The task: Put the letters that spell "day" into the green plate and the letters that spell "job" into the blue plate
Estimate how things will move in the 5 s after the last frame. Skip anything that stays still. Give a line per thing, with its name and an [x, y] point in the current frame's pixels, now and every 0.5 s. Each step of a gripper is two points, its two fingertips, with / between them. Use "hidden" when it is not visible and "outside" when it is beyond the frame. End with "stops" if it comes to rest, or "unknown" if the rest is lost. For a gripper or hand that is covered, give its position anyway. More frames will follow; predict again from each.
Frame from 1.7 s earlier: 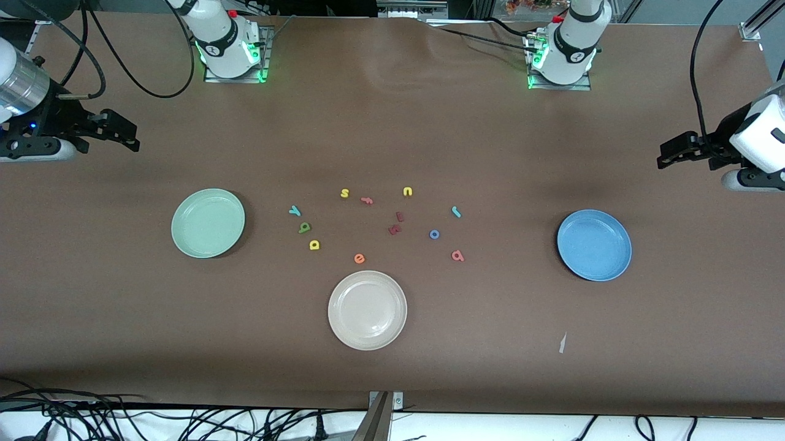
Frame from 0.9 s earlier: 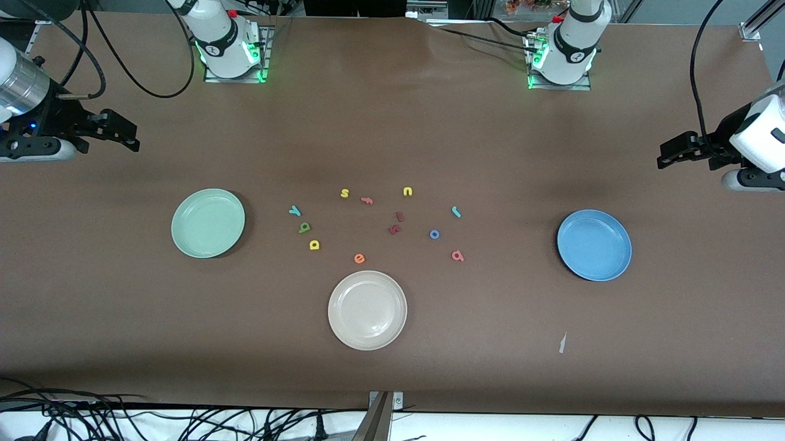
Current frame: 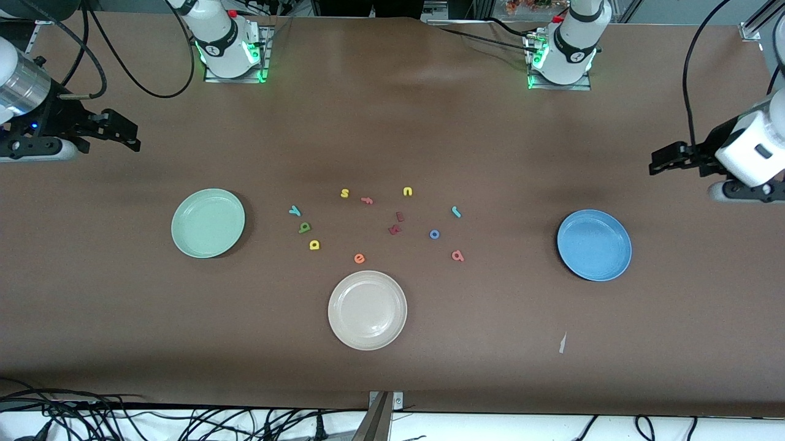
teal letter y: [294, 211] [294, 211] [294, 211] hidden hidden hidden hidden hidden hidden hidden [218, 209]
teal letter j: [456, 212] [456, 212] [456, 212] [456, 212] hidden hidden hidden hidden hidden [584, 246] hidden
robot's left gripper: [652, 170]/[698, 171] [568, 206]/[609, 206] [480, 226]/[513, 218] [453, 224]/[481, 211] [442, 220]/[465, 206] [445, 218]/[461, 207] [450, 215]/[454, 212] [467, 216]/[472, 214] [542, 228]/[547, 228] [592, 233]/[598, 235] [575, 239]/[600, 247]
robot's right gripper: [91, 149]/[137, 148] [169, 167]/[210, 159] [245, 203]/[278, 192] [270, 207]/[300, 198] [283, 211]/[300, 205] [287, 214]/[299, 210] [288, 216]/[296, 213] [228, 222]/[237, 219] [207, 214]/[216, 211] [197, 215]/[226, 205] [246, 217]/[280, 213]

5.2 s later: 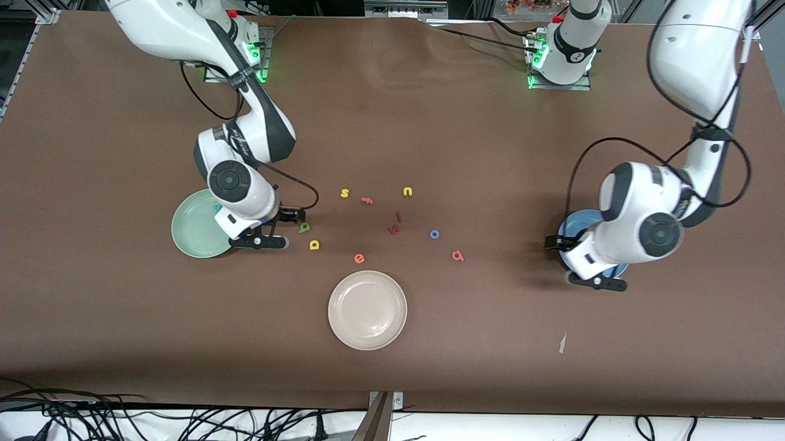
green letter d: [304, 227] hidden hidden hidden hidden hidden hidden hidden hidden [226, 227] [226, 227]
red letter b: [457, 256] [457, 256] hidden hidden hidden hidden hidden hidden [579, 230] stops
robot's left gripper: [548, 246]/[582, 251] [479, 256]/[512, 251] [448, 261]/[478, 252] [445, 257]/[466, 250] [451, 256]/[460, 253] [465, 261]/[474, 258] [542, 244]/[552, 245] [588, 227]/[597, 229] [571, 229]/[600, 235] [485, 231]/[519, 229] [432, 236]/[462, 227]
robot's right gripper: [262, 219]/[295, 221] [284, 221]/[311, 233] [291, 222]/[310, 233] [297, 224]/[308, 230] [299, 226]/[308, 230] [246, 226]/[256, 228] [215, 226]/[226, 226] [207, 225]/[234, 227] [240, 226]/[274, 227] [298, 236]/[324, 233] [303, 244]/[321, 242]

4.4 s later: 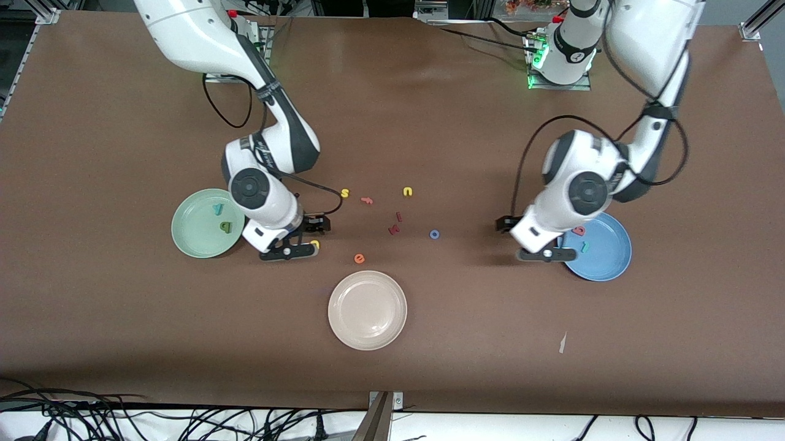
yellow letter a: [314, 245] [314, 245] [314, 245] [314, 245] hidden hidden hidden hidden [191, 227] stops
robot's left gripper: [501, 230]/[535, 230] [439, 236]/[470, 227] [421, 234]/[448, 224] [422, 235]/[442, 227] [425, 234]/[438, 229] [426, 234]/[438, 230] [429, 233]/[438, 230] [437, 238]/[446, 235] [498, 238]/[508, 237] [567, 235]/[577, 236] [595, 231]/[615, 236]
robot's right gripper: [291, 235]/[321, 231] [303, 243]/[321, 240] [305, 248]/[323, 245] [307, 247]/[321, 245] [290, 248]/[299, 246] [208, 243]/[218, 239] [184, 231]/[193, 227] [182, 234]/[205, 223] [172, 220]/[209, 208] [135, 193]/[180, 180] [136, 187]/[179, 176]

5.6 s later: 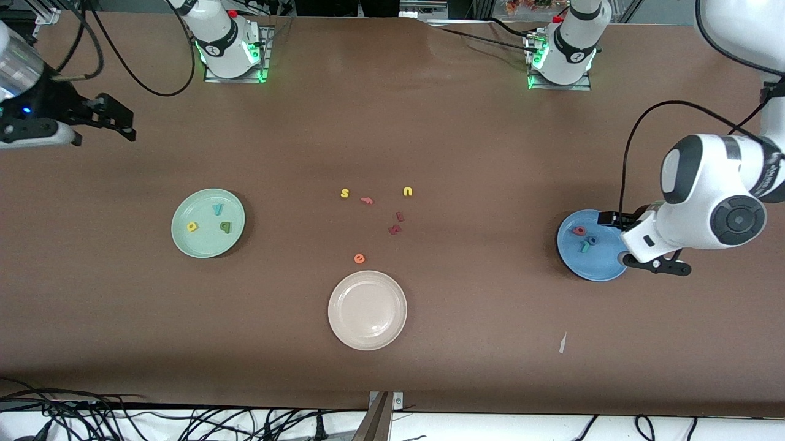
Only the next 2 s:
robot's left gripper: [604, 221]/[643, 227] [643, 199]/[689, 199] [658, 167]/[708, 173] [658, 155]/[710, 163] [657, 157]/[707, 164]

